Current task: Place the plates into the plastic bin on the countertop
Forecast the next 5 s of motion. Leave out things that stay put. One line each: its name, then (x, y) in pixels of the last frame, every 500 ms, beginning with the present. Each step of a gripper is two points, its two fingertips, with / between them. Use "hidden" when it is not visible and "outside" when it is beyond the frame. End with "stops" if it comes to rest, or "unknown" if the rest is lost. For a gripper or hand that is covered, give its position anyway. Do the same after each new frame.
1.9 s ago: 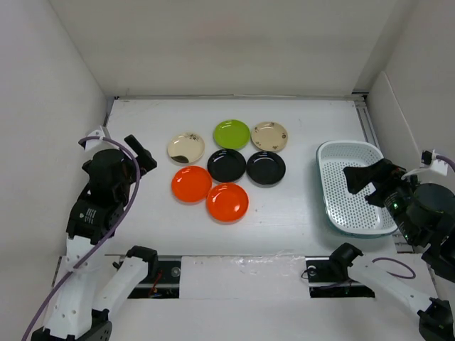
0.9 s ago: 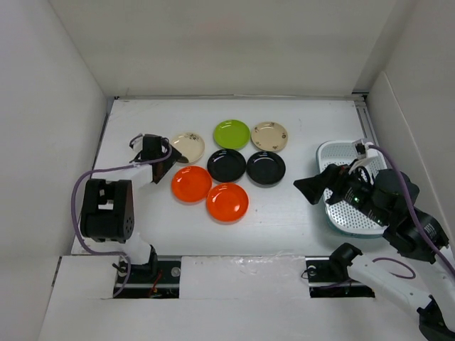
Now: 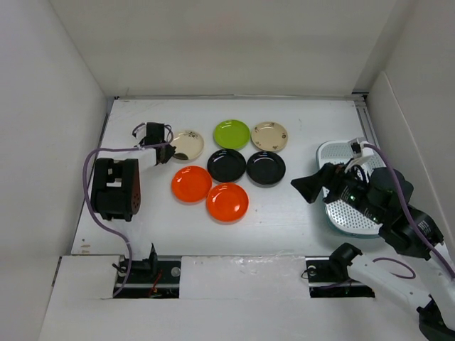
cream plate with dark patch: (186, 146) (197, 127) (216, 150) (269, 137) (333, 160) (347, 177) (347, 182) stops
orange plate: (191, 184) (191, 184) (191, 184) (191, 184) (191, 184) (191, 184) (191, 184) (190, 182) (192, 168) (210, 157) (242, 149)
robot's left gripper: (171, 154)/(171, 153) (178, 133)/(178, 132) (197, 150)/(197, 149) (181, 158)/(199, 148) (156, 180)/(174, 163) (160, 199)/(178, 181) (163, 198)/(177, 183) (173, 190)/(175, 188) (168, 183)/(168, 182) (193, 156)/(193, 155) (192, 160)/(206, 152)
robot's right gripper: (291, 179)/(311, 175) (262, 160)/(281, 158) (234, 154)/(245, 154) (271, 142)/(272, 142) (354, 180)/(355, 180) (347, 171)/(357, 192) (353, 151)/(364, 173) (335, 149)/(348, 166) (315, 147)/(328, 158) (242, 154)/(256, 155) (242, 145)/(242, 145)

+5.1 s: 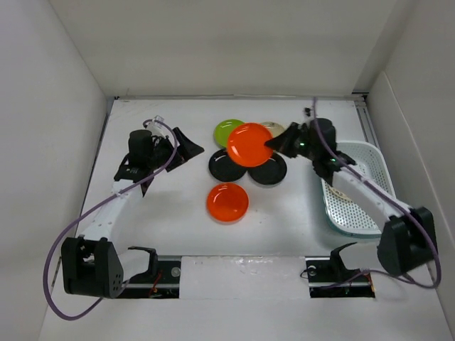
orange plate: (250, 145) (352, 156) (349, 177) (348, 181) stops
black plate: (228, 165) (228, 165) (228, 165) (228, 165) (228, 165) (230, 166) (235, 154) (246, 153) (333, 153) (356, 173) (350, 181)
robot's left gripper: (186, 158)/(203, 149) (195, 168)/(212, 156) (204, 169)/(222, 160) (204, 170)/(223, 162) (207, 171)/(222, 165) (212, 168)/(213, 168) (216, 153)/(216, 153) (224, 154)/(225, 154) (193, 156)/(214, 148) (186, 179)/(208, 171) (188, 190)/(209, 182)
robot's right gripper: (267, 142)/(267, 142) (364, 169)/(364, 170) (361, 190)/(361, 191) (365, 166)/(371, 190) (357, 152)/(366, 174) (343, 148)/(353, 166) (274, 158)/(287, 163) (257, 159)/(258, 159) (346, 149)/(346, 150) (363, 188)/(364, 190) (359, 166)/(367, 189)

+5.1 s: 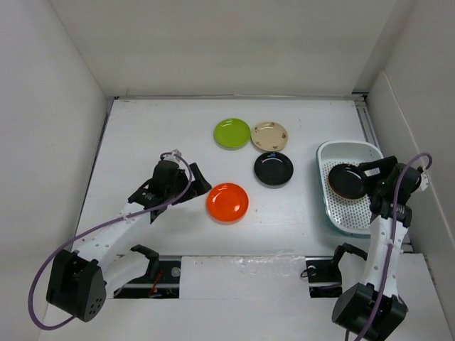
orange plate: (227, 202) (227, 202) (228, 198) (236, 189) (280, 174) (350, 161) (351, 180) stops
black plate: (274, 168) (274, 168) (274, 168) (274, 168) (274, 168) (274, 168) (274, 168) (274, 168) (275, 169) (270, 173) (289, 159)
robot's left gripper: (189, 194)/(210, 186) (197, 203)/(214, 196) (212, 197)/(213, 197) (220, 173)/(221, 173) (211, 177)/(229, 173) (209, 178)/(230, 173) (231, 180)/(253, 178) (241, 178)/(263, 175) (259, 172)/(260, 172) (252, 168)/(253, 168) (254, 162)/(255, 162)
robot's right gripper: (362, 164)/(370, 187) (346, 155)/(355, 174) (324, 154)/(334, 167) (261, 177)/(274, 179) (267, 170)/(268, 170) (364, 176)/(365, 177) (360, 173)/(365, 196) (362, 161)/(367, 185) (347, 157)/(354, 177) (311, 162)/(319, 173) (285, 172)/(285, 173)

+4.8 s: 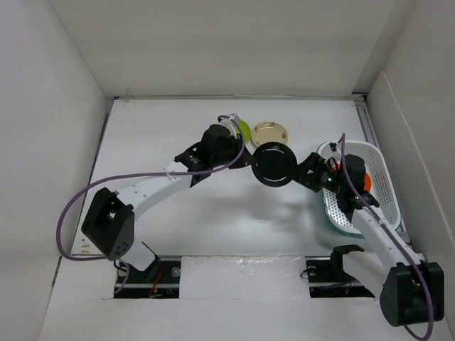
black plate: (274, 164) (314, 151) (341, 164) (348, 172) stops
green plate: (232, 133) (232, 133) (232, 133) (232, 133) (232, 133) (235, 135) (245, 140) (258, 155) (272, 160) (335, 162) (352, 172)
beige patterned plate: (269, 136) (269, 136) (269, 136) (269, 136) (269, 136) (272, 136) (278, 136) stops
robot's left gripper: (254, 159)/(255, 159) (235, 162)/(258, 159) (227, 160)/(251, 156) (215, 156)/(237, 149) (209, 149)/(229, 140) (221, 138)/(221, 138) (216, 138)/(217, 138) (240, 155)/(240, 155) (234, 153)/(251, 150) (220, 150)/(241, 144) (222, 150)/(242, 146)
robot's right gripper: (283, 172)/(294, 178) (306, 158)/(306, 159) (356, 175)/(357, 178) (365, 163)/(370, 187) (352, 159)/(358, 180) (348, 156)/(354, 176) (292, 156)/(303, 164) (278, 156)/(286, 160) (289, 154)/(289, 154) (366, 171)/(366, 172) (366, 181)/(367, 185)

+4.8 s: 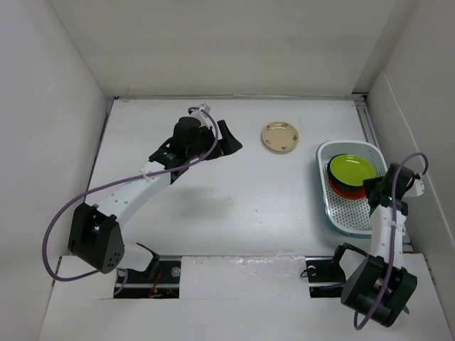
beige patterned plate: (280, 136) (280, 136) (280, 136) (280, 136) (283, 137) (277, 141) (273, 147) (283, 154) (348, 153) (350, 169) (352, 173)
robot's left gripper: (221, 150)/(241, 145) (223, 151)/(243, 146) (236, 156)/(254, 152) (257, 136)/(271, 130) (265, 135)/(269, 133) (258, 147)/(259, 147) (254, 135)/(254, 135) (259, 148)/(263, 148) (226, 138)/(248, 135) (221, 152)/(244, 150) (222, 153)/(244, 150)
robot's right gripper: (367, 182)/(367, 183) (363, 173)/(369, 194) (365, 158)/(372, 181) (350, 156)/(358, 176) (346, 155)/(352, 174) (333, 150)/(341, 166) (298, 152)/(309, 162) (293, 155)/(294, 156) (357, 163)/(357, 165) (356, 177)/(357, 178) (362, 162)/(367, 184)

